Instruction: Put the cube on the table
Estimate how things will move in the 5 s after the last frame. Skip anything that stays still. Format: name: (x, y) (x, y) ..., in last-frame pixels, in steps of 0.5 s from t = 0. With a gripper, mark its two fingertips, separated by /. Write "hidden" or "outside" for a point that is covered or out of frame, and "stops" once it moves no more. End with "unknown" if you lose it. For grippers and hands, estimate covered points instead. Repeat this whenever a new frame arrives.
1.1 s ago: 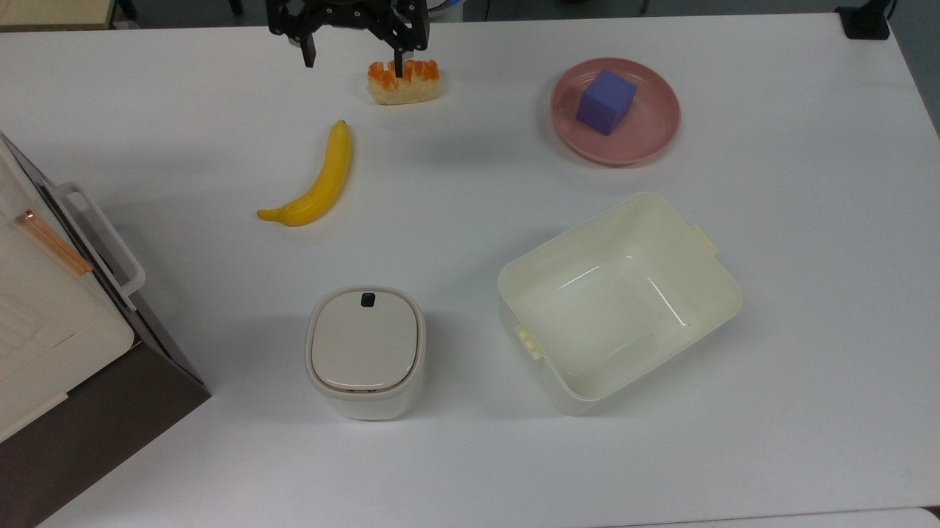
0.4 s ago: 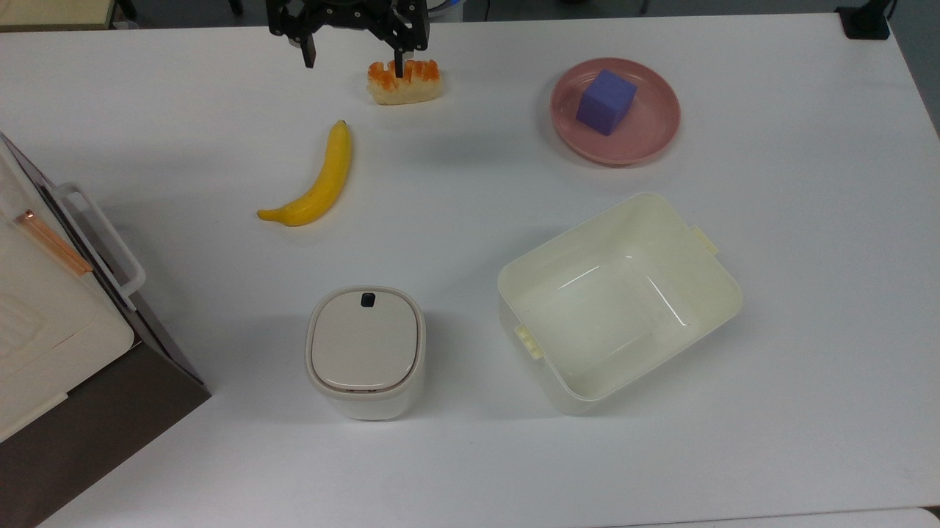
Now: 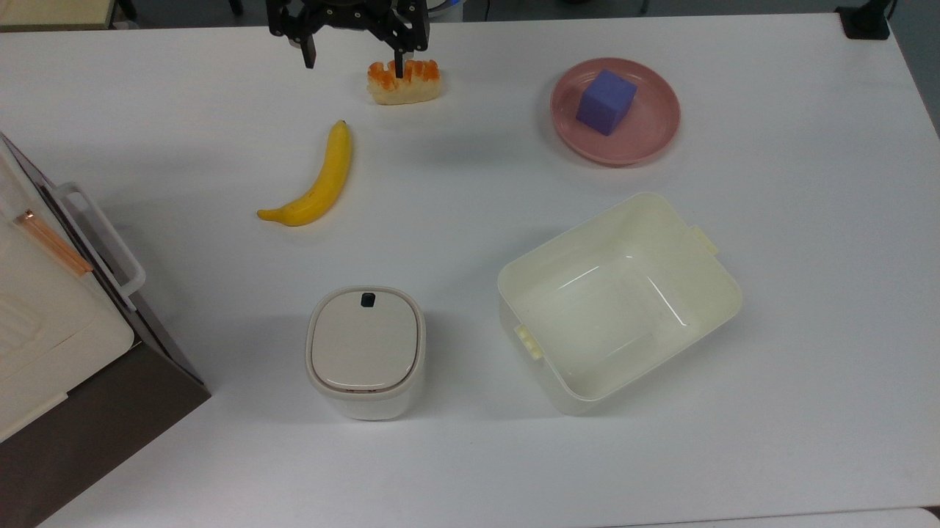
purple cube: (607, 103) (607, 103) (607, 103) (607, 103) (607, 103) (607, 103) (607, 103) (607, 102) (608, 100) (595, 108) (509, 147)
gripper: (316, 63)/(398, 71) (324, 67)/(405, 74) (339, 82)/(419, 84) (340, 95)/(419, 94) (338, 102)/(416, 100) (392, 111)/(464, 102) (514, 105)/(571, 85) (577, 96)/(620, 68) (589, 104)/(615, 81) (589, 96)/(612, 79) (482, 146)/(515, 134)

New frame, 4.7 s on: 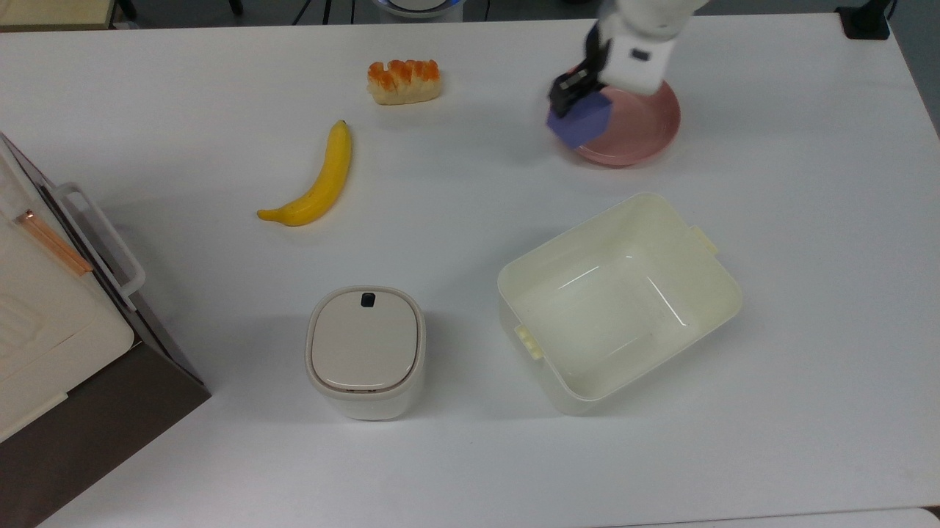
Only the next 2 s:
purple cube: (579, 116) (450, 173) (421, 212) (405, 236) (405, 236)
gripper: (561, 111)/(587, 96) (419, 167)/(461, 157) (372, 147)/(442, 142) (329, 60)/(409, 69) (321, 49)/(401, 58)

